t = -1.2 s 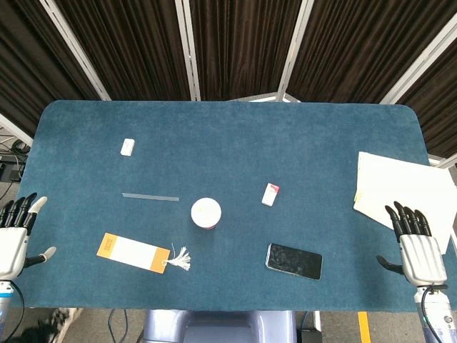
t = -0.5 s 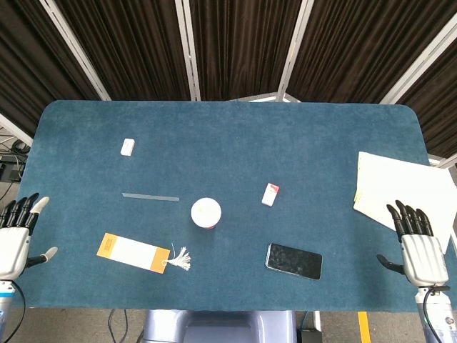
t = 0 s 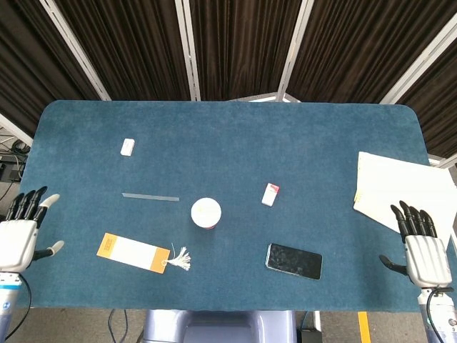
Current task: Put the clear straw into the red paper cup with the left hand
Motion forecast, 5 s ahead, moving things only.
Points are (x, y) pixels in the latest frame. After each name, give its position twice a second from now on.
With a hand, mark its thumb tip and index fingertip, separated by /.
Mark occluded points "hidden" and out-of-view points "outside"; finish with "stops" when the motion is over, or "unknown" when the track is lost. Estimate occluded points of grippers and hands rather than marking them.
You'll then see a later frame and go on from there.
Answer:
clear straw: (151, 197) (151, 197) (151, 197) (151, 197) (151, 197) (151, 198) (151, 192) (151, 185) (169, 176) (192, 186) (204, 195)
left hand: (63, 242)/(59, 196) (87, 209)/(88, 186) (120, 196)/(122, 183) (144, 198)/(147, 191) (152, 202)/(155, 193) (156, 200)/(158, 195) (156, 194)/(158, 190) (156, 188)/(158, 184) (171, 178)/(174, 172) (192, 186)/(196, 180) (203, 196)/(208, 190)
right hand: (380, 256)/(391, 205) (380, 254)/(392, 204) (380, 253)/(394, 203) (381, 253)/(396, 202) (381, 253)/(396, 202) (381, 254)/(397, 203) (382, 254)/(398, 203) stops

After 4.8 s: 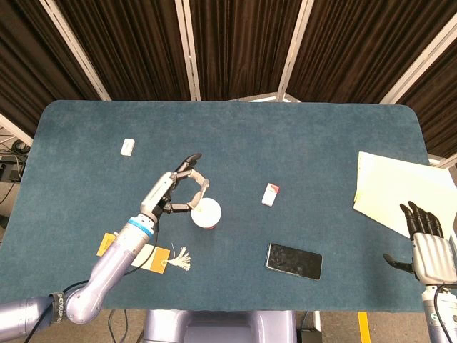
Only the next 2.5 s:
clear straw: (203, 191) (206, 201) (205, 200) (204, 202) (201, 207) (198, 212)
left hand: (201, 192)/(206, 186) (206, 202)/(211, 195) (203, 201)/(208, 195) (202, 202)/(207, 197) (202, 205)/(207, 196) (201, 206)/(208, 193)

